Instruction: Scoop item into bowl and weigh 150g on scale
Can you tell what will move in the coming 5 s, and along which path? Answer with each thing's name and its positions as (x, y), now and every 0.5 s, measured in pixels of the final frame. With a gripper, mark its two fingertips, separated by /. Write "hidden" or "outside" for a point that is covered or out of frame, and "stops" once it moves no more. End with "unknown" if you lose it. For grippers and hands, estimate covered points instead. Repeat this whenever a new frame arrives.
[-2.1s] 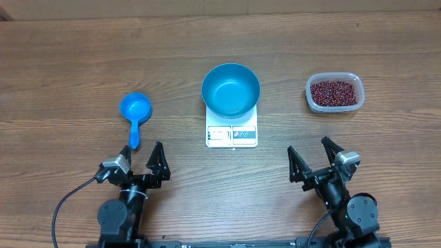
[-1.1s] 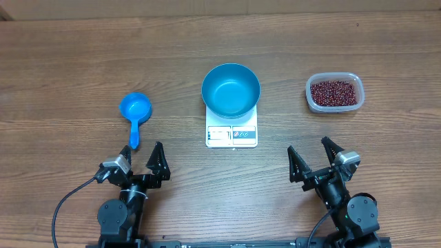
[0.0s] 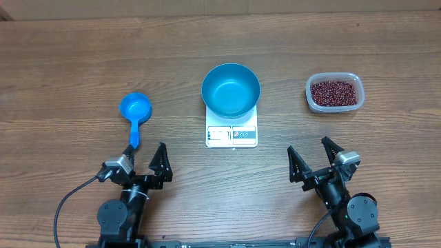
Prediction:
blue measuring scoop: (136, 114) (136, 114) (136, 114) (136, 114) (136, 114) (136, 114) (136, 114) (136, 114) (136, 114) (139, 101) (168, 76)
robot's left gripper: (134, 146)/(163, 144) (127, 150)/(160, 147) (113, 125)/(149, 114) (124, 127)/(157, 116) (125, 125)/(157, 114) (126, 130)/(156, 119) (126, 128)/(149, 120) (130, 126)/(144, 121) (134, 125)/(141, 122) (139, 119)/(143, 117) (169, 81)/(173, 80)

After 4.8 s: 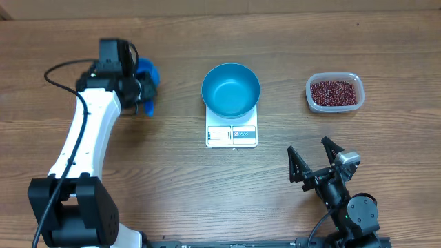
blue measuring scoop: (145, 81) (203, 68) (211, 80) (214, 84) (214, 84) (214, 84) hidden hidden hidden hidden (250, 73)
robot's left gripper: (146, 92)/(150, 90) (203, 81)/(207, 79) (218, 93)/(221, 90) (218, 93)/(221, 90) (217, 94)/(220, 90) (217, 95)/(220, 91) (217, 95)/(220, 91) (217, 94)/(220, 90) (217, 94)/(219, 90) (212, 103)/(229, 79) (195, 70)/(233, 59)
robot's right gripper: (291, 148)/(323, 139) (291, 147)/(309, 144) (287, 152)/(295, 150) (263, 124)/(278, 124) (226, 109)/(238, 106) (224, 102)/(234, 101) (222, 98)/(229, 97) (223, 96)/(228, 96) (222, 95)/(226, 95) (225, 95)/(225, 95) (251, 89)/(251, 89)

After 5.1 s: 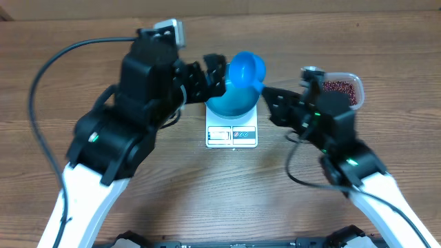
blue measuring scoop: (250, 73) (302, 94) (312, 100) (311, 102) (318, 100) (324, 99) stops
robot's left gripper: (181, 68)/(222, 61) (201, 90)/(207, 90) (227, 114)/(227, 114) (234, 125)/(234, 125) (235, 126)/(235, 126) (240, 132)/(240, 132) (240, 130)/(240, 130) (239, 131)/(239, 131) (237, 135)/(237, 135) (245, 129)/(245, 129) (235, 116)/(235, 116)
robot's right gripper: (270, 92)/(270, 92) (320, 121)/(320, 121) (321, 123)/(321, 123) (319, 122)/(319, 122) (324, 121)/(324, 121) (329, 121)/(329, 121) stops

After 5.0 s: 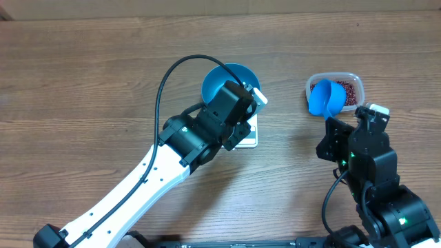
robot's left gripper: (235, 116)/(235, 116) (239, 128)/(239, 128) (238, 133)/(238, 133) (237, 135)/(237, 135) (237, 132)/(237, 132) (237, 132)/(237, 132) (237, 132)/(237, 132) (236, 133)/(237, 133) (238, 131)/(238, 131) (222, 101)/(223, 102) (179, 115)/(205, 127)

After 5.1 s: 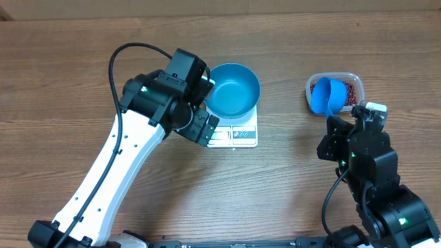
blue measuring scoop: (329, 99) (329, 102) (332, 96) (346, 86) (354, 86) (353, 90) (348, 92) (344, 93) (342, 93) (335, 93) (333, 93)
robot's right gripper: (332, 120)/(332, 120) (332, 123)/(332, 123) (332, 123)/(332, 123) (360, 80)/(360, 80) (351, 80)/(352, 80) (348, 83)/(348, 83) (343, 87)/(343, 87) (338, 93)/(338, 93) (332, 99)/(332, 99) (325, 100)/(325, 100) (324, 99)/(324, 99)

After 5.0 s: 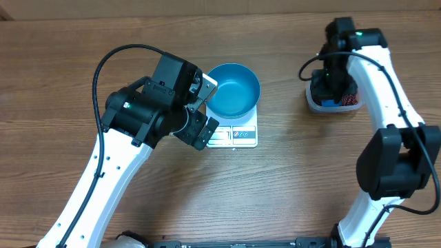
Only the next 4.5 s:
blue measuring scoop: (333, 93) (333, 92) (333, 93) (333, 93) (333, 93) (332, 93) (332, 93) (333, 92) (339, 89) (341, 84)
robot's right gripper: (324, 99)/(324, 99) (326, 95)/(326, 95) (329, 94)/(329, 94) (331, 100)/(331, 100) (336, 100)/(336, 100) (332, 102)/(332, 102) (341, 102)/(341, 102) (342, 100)/(342, 100) (357, 100)/(357, 100) (355, 97)/(356, 97)

